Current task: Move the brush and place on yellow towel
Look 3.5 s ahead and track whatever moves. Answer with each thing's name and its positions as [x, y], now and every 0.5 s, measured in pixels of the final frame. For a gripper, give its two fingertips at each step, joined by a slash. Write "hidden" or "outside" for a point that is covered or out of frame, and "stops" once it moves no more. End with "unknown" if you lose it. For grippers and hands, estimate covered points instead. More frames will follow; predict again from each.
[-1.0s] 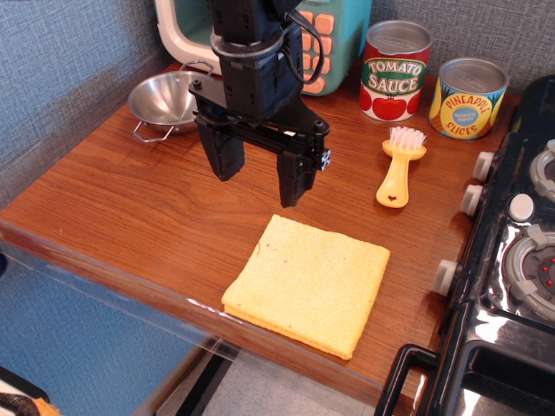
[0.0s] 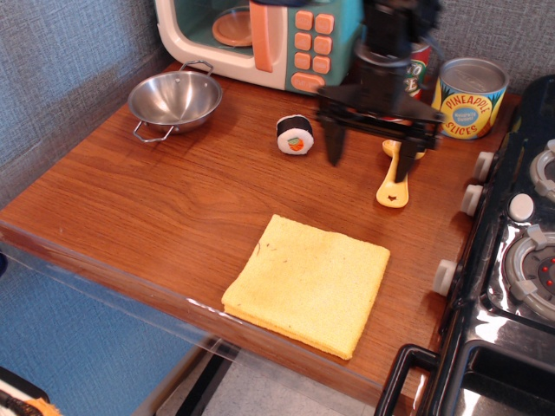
yellow brush with white bristles: [400, 165] [400, 165] [417, 158] [396, 142] [336, 187] [298, 240] [304, 274] [304, 274]
black robot gripper: [334, 165]/[399, 181] [370, 170]/[429, 185] [397, 172]/[429, 179] [377, 151]/[410, 159] [320, 193]/[354, 205] [279, 242]/[318, 257] [276, 250]/[338, 275] [251, 200]/[323, 229]

